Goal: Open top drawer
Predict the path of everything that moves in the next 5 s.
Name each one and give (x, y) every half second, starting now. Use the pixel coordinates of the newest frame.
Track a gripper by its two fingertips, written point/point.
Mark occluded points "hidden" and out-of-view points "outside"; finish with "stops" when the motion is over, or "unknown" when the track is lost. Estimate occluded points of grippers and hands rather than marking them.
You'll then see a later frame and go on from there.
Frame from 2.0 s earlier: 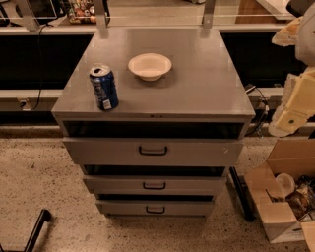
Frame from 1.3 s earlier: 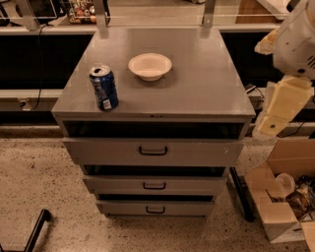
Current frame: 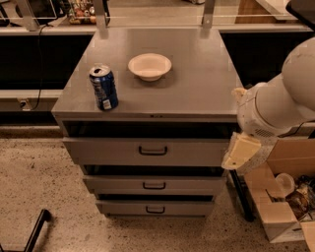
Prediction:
gray drawer with black handle: (153, 147) (153, 147) (153, 147) (153, 147) (153, 147) (153, 147) (153, 147) (153, 147) (153, 151) (153, 157) (152, 163)
robot gripper with yellow fingers: (233, 92)/(224, 166) (226, 101)/(220, 174) (211, 119)/(211, 190) (201, 132)/(202, 198) (193, 137)/(193, 198) (192, 133)/(190, 191) (190, 131)/(188, 186) (190, 134)/(187, 183) (190, 143)/(189, 186) (190, 155)/(193, 191) (192, 141)/(196, 199)

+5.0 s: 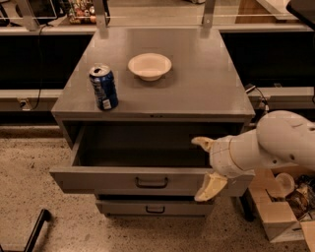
gray drawer with black handle: (152, 163) (152, 164) (152, 164) (152, 164) (152, 164) (152, 164) (152, 164) (152, 165) (152, 167) (151, 172) (151, 176)
robot gripper with yellow fingers: (192, 141)/(196, 199) (196, 136)/(199, 202) (191, 138)/(195, 195) (185, 141)/(189, 178) (184, 147)/(187, 165) (186, 153)/(186, 158) (188, 156)/(189, 158) (187, 161)/(188, 164) (187, 169)/(188, 173) (188, 173)/(190, 176) (188, 183)/(190, 187)

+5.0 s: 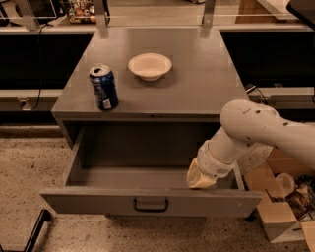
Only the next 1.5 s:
robot gripper with yellow fingers: (188, 183)/(190, 187) (191, 182)/(192, 186) (193, 182)/(195, 186) (195, 181)/(196, 186)

